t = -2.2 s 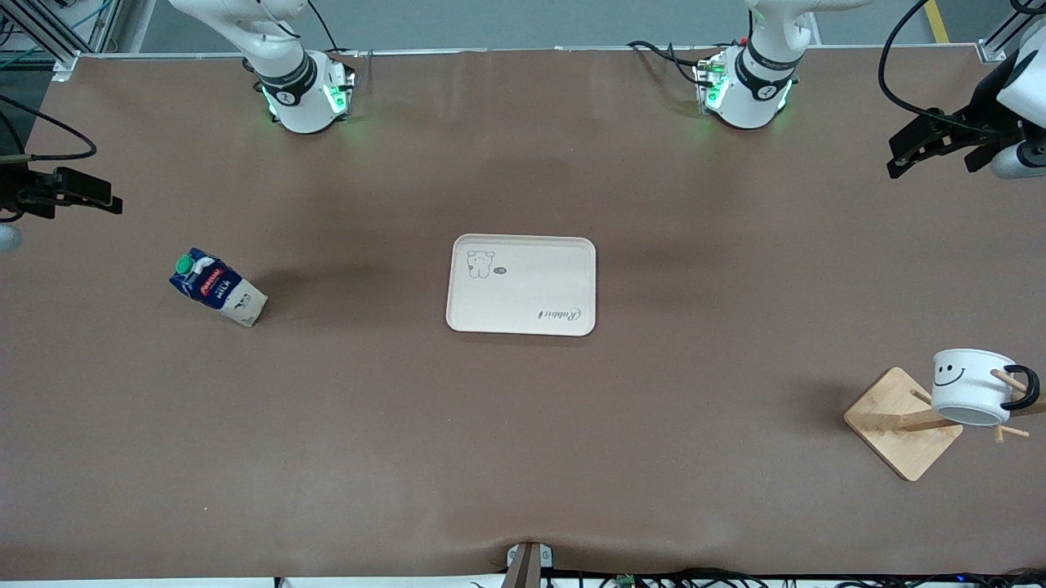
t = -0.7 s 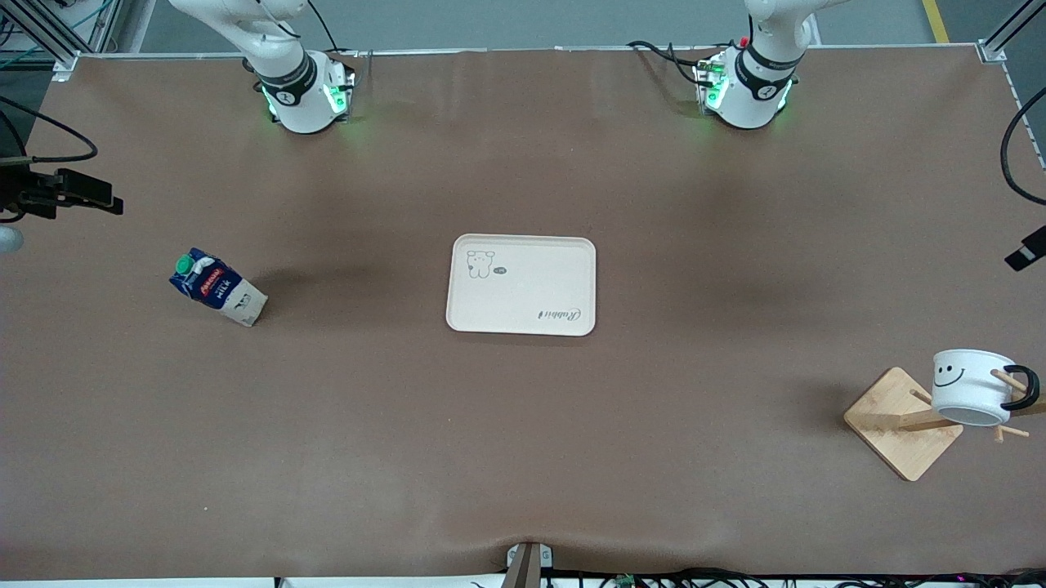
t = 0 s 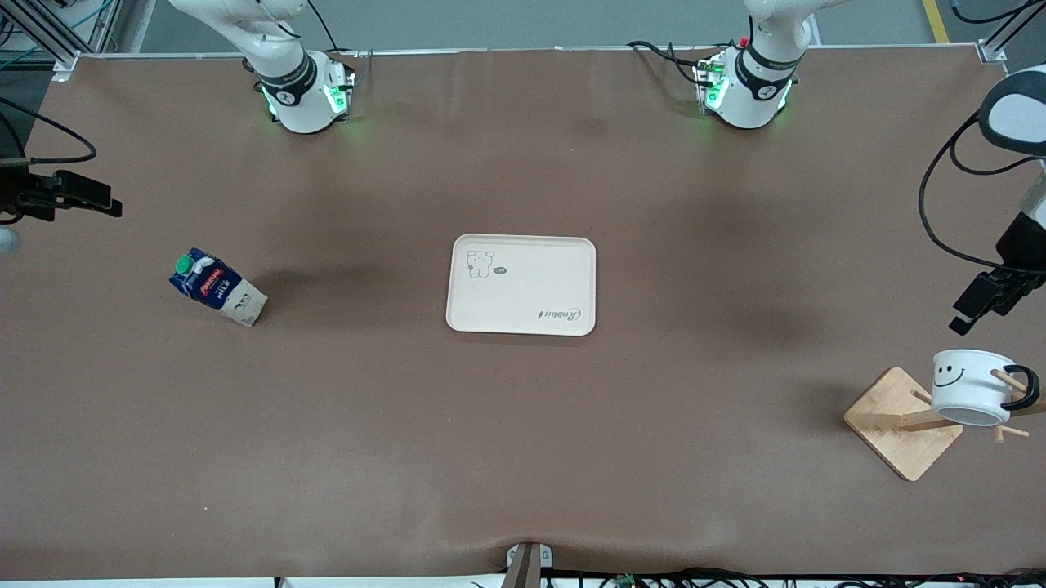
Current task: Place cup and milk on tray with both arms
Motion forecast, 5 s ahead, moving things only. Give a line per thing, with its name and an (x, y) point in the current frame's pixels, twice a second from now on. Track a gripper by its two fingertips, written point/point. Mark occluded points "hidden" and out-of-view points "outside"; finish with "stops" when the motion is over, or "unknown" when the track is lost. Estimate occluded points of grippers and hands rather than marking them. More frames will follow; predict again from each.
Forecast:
white smiley mug: (977, 387) (977, 387) (977, 388) (978, 389) (979, 390) (980, 390) (979, 388) (977, 384) (960, 372) (932, 352) (903, 333)
robot's left gripper: (960, 330)/(998, 311) (947, 358)/(981, 338) (938, 372)/(964, 359) (942, 372)/(964, 362) (957, 371)/(979, 363) (959, 371)/(975, 364) (961, 371)/(967, 368) (958, 371)/(962, 369) (951, 362)/(955, 361) (950, 342)/(954, 341) (907, 319)/(910, 318)
robot's right gripper: (56, 215)/(119, 210) (55, 216)/(118, 211) (54, 217)/(117, 212) (57, 224)/(119, 220) (64, 235)/(125, 231) (107, 263)/(161, 261) (92, 274)/(149, 269) (119, 264)/(170, 264) (151, 260)/(199, 269) (168, 251)/(215, 262) (171, 250)/(216, 266)

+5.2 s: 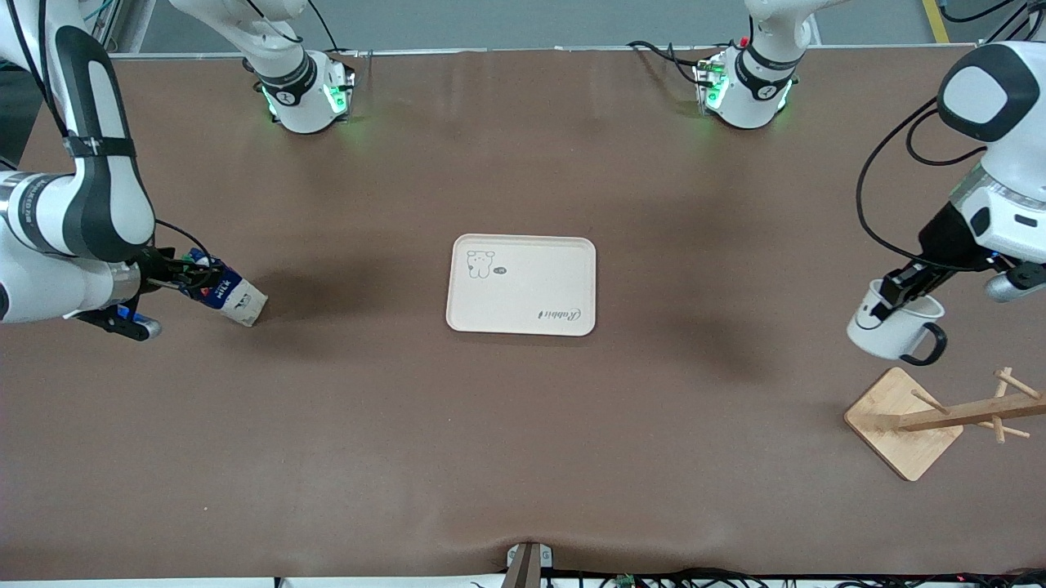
white smiley mug: (894, 327) (784, 306) (657, 279) hidden hidden hidden hidden hidden hidden (572, 260) (572, 260)
blue and white milk carton: (219, 287) (219, 287) (223, 286) (234, 274) (245, 260) (271, 257) (319, 256) (358, 259) (396, 264) (435, 268) (465, 269)
robot's left gripper: (880, 316)/(884, 314) (772, 301)/(775, 300) (641, 278)/(644, 276) (563, 265)/(566, 262) (552, 259)/(555, 257) (553, 260)/(555, 258) (556, 263)/(558, 261) (553, 275)/(563, 265) (546, 284)/(566, 263) (563, 305)/(595, 270) (652, 323)/(688, 286)
robot's right gripper: (173, 253)/(218, 269) (174, 255)/(217, 272) (186, 258)/(209, 267) (191, 249)/(214, 257) (198, 236)/(223, 243) (229, 229)/(256, 233) (286, 225)/(314, 230) (327, 230)/(354, 237) (369, 231)/(395, 239) (408, 241)/(434, 247) (443, 243)/(467, 248)

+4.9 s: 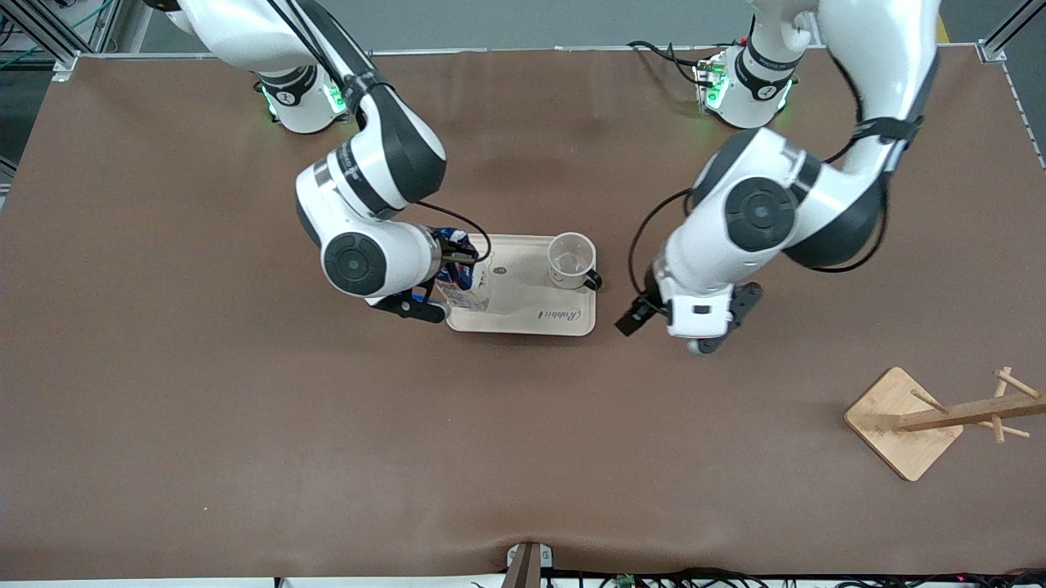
robot's left gripper: (625, 321)/(659, 284) (743, 320)/(784, 285) (828, 308)/(873, 273) (891, 290)/(943, 260) (935, 245)/(1004, 225) (949, 207)/(1022, 194) (930, 199)/(1002, 188) (878, 192)/(949, 186) (874, 192)/(945, 186) (877, 190)/(949, 184) (882, 188)/(954, 181)
robot's right gripper: (436, 242)/(460, 247) (452, 242)/(475, 247) (452, 243)/(489, 250) (448, 248)/(495, 257) (413, 256)/(461, 275) (245, 246)/(298, 274) (160, 261)/(220, 267) (85, 228)/(148, 227) (75, 221)/(140, 215) (101, 216)/(165, 207) (97, 210)/(163, 200)

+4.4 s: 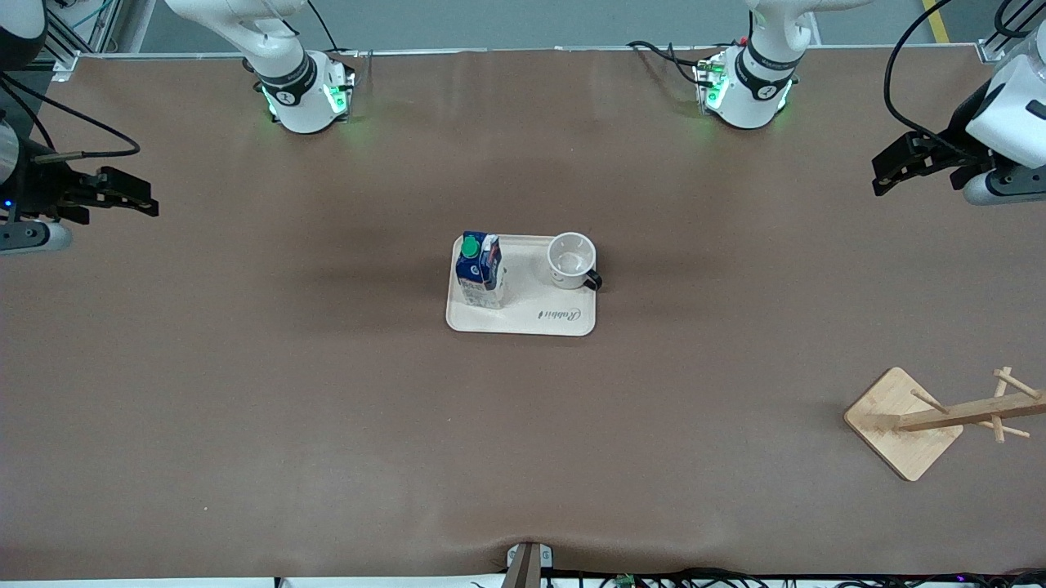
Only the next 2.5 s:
robot's right gripper: (92, 218)/(156, 210) (101, 212)/(166, 202) (72, 197)/(141, 188) (65, 195)/(136, 186) (63, 198)/(134, 188) (71, 205)/(141, 195)

